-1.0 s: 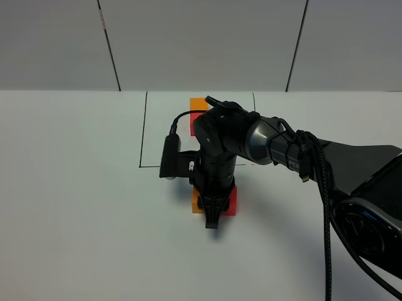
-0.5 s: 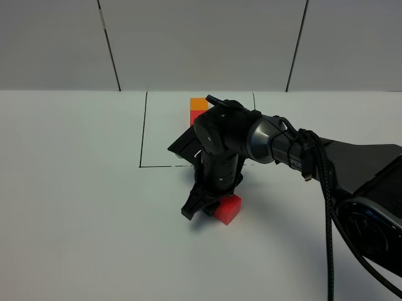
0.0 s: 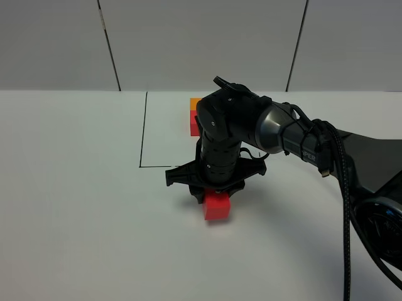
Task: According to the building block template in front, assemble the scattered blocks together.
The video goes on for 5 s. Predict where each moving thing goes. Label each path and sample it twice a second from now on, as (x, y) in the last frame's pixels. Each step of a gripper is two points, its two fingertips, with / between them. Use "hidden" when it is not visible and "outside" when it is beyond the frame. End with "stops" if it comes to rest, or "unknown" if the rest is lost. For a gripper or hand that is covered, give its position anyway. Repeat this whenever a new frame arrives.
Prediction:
red cube: (217, 205) (213, 203) (212, 211) (213, 216) stops
black robot gripper: (201, 202)/(229, 197) (199, 199)/(227, 197) (198, 206)/(225, 204) (199, 213)/(225, 211) (199, 213)/(225, 211) (193, 215)/(228, 213) (190, 209)/(237, 206) (206, 178)/(261, 175) (222, 146)/(285, 144) (345, 123)/(380, 121) outside

